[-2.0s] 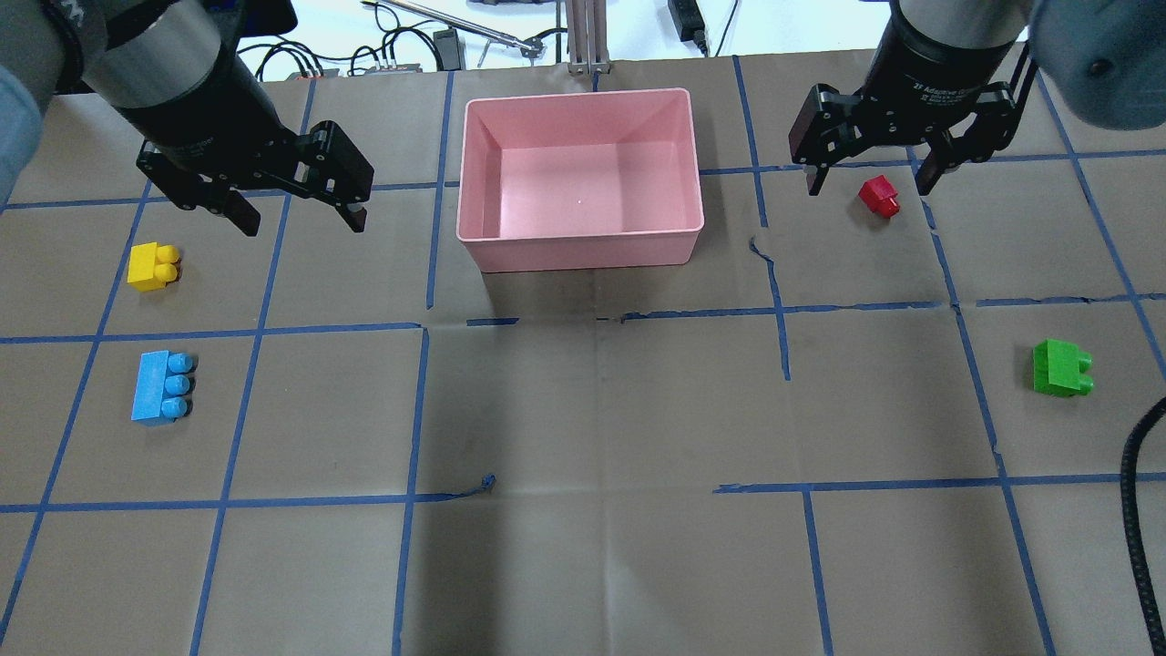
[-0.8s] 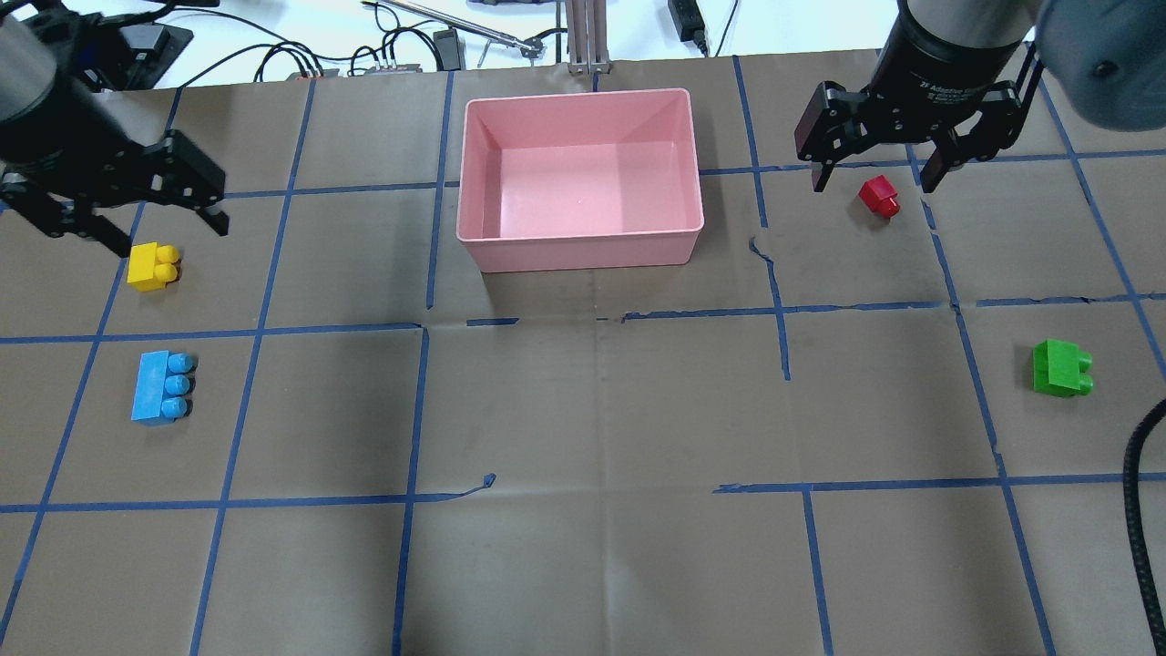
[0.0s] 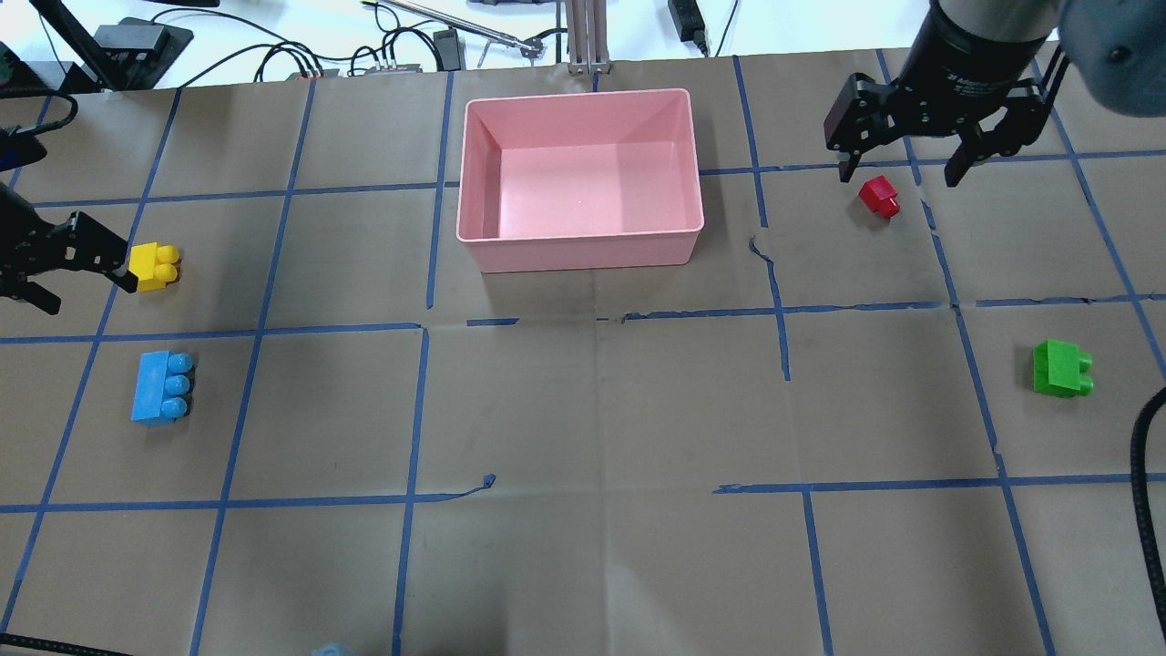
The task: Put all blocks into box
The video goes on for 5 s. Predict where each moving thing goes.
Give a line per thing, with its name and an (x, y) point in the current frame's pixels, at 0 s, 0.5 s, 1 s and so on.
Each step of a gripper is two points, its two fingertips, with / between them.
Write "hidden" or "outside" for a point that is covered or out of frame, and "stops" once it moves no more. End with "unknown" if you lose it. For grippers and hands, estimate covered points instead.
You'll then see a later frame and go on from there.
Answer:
blue block: (162, 386) (162, 386) (162, 386) (149, 394) (164, 346) (231, 258) (344, 210) (458, 163) (528, 191) stops
green block: (1060, 368) (1060, 368) (1060, 368) (1060, 368) (1060, 368) (1061, 369) (1062, 370) (1064, 371) (1064, 372) (1080, 354) (1115, 262)
robot's left gripper: (63, 320)/(131, 302) (110, 360)/(171, 346) (128, 384)/(187, 373) (141, 384)/(180, 377) (146, 342)/(186, 338) (239, 200)/(280, 210) (407, 108)/(443, 128) (492, 120)/(523, 142) (480, 120)/(527, 152) (341, 116)/(396, 141) (185, 181)/(247, 195)
robot's right gripper: (890, 169)/(987, 177) (1063, 176)/(1162, 193) (1139, 234)/outside (1076, 299)/(1158, 320) (1046, 331)/(1122, 350) (1035, 354)/(1110, 371) (1030, 366)/(1104, 383) (1030, 369)/(1102, 386) (1040, 372)/(1088, 384) (1054, 353)/(1104, 364) (1085, 267)/(1139, 275)

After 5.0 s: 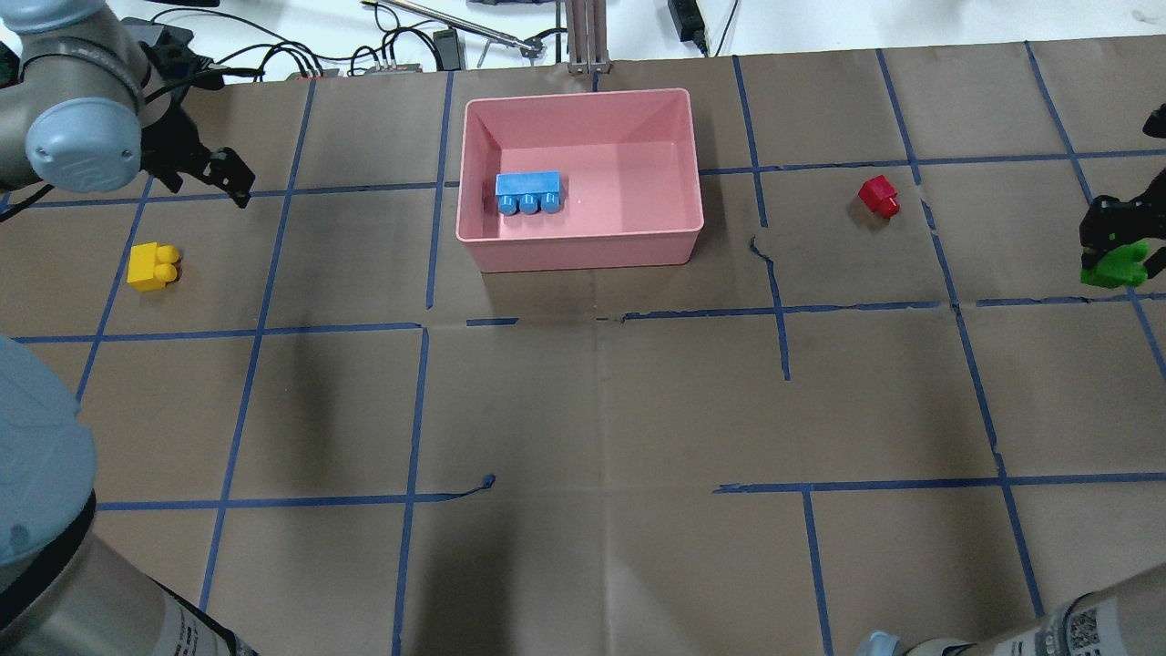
yellow block: (153, 266) (153, 266) (153, 266) (148, 264) (178, 227) (283, 170) (470, 140) (539, 228) stops
green block: (1115, 262) (1024, 160) (805, 113) (661, 137) (642, 171) (636, 195) stops
robot's left gripper: (185, 181)/(247, 195) (132, 224)/(194, 225) (120, 252)/(179, 249) (131, 252)/(172, 251) (176, 199)/(217, 202) (300, 113)/(343, 120) (458, 122)/(499, 133) (493, 147)/(546, 164) (451, 144)/(514, 164) (371, 167)/(449, 186) (303, 191)/(390, 200)
robot's right gripper: (1085, 267)/(1139, 275) (995, 166)/(1048, 167) (783, 123)/(830, 117) (641, 146)/(684, 139) (621, 182)/(667, 174) (636, 137)/(701, 127) (764, 90)/(835, 87) (836, 124)/(900, 116) (862, 177)/(915, 164) (855, 214)/(904, 200) (871, 213)/(894, 206)

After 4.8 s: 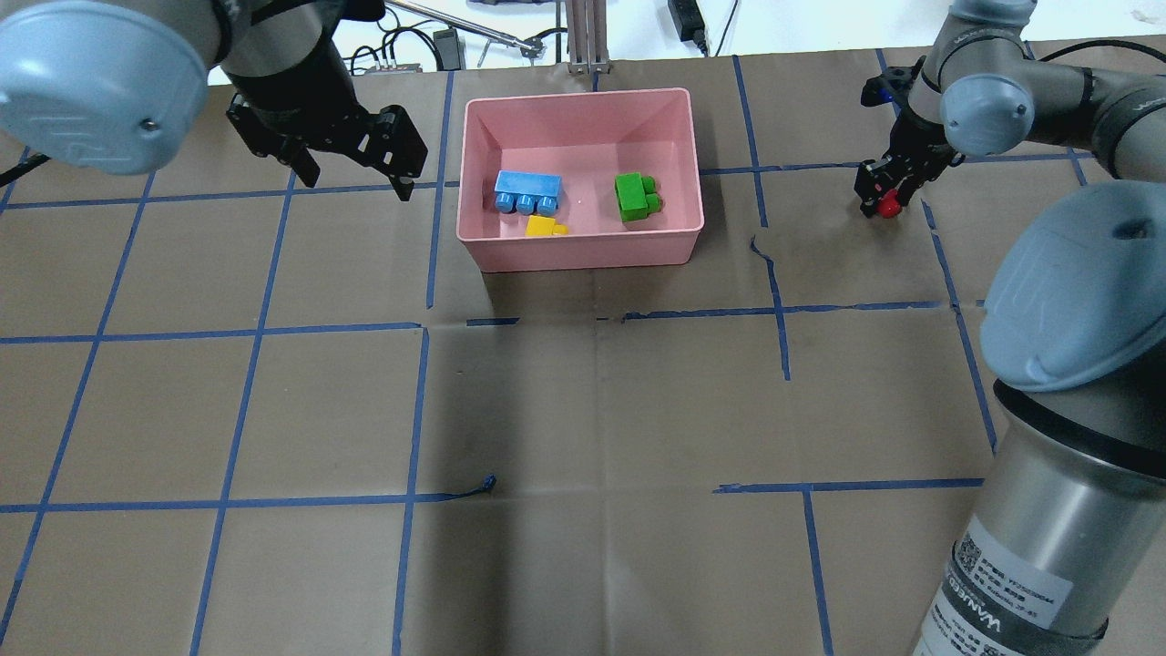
red block: (887, 200) (898, 156) (909, 111) (840, 87) (710, 113) (667, 143) (678, 140) (676, 133) (666, 131) (662, 149) (667, 186)
robot's left gripper: (320, 181)/(406, 193) (280, 213)/(370, 219) (244, 250)/(338, 253) (235, 257)/(330, 259) (230, 257)/(326, 260) stops
robot's right gripper: (865, 214)/(898, 204) (876, 205)/(896, 199) (894, 136)/(917, 131) (814, 83)/(840, 82) (676, 115)/(701, 117) (646, 168)/(671, 168) (629, 151)/(692, 153) (623, 144)/(689, 147) (612, 149)/(677, 146) stops

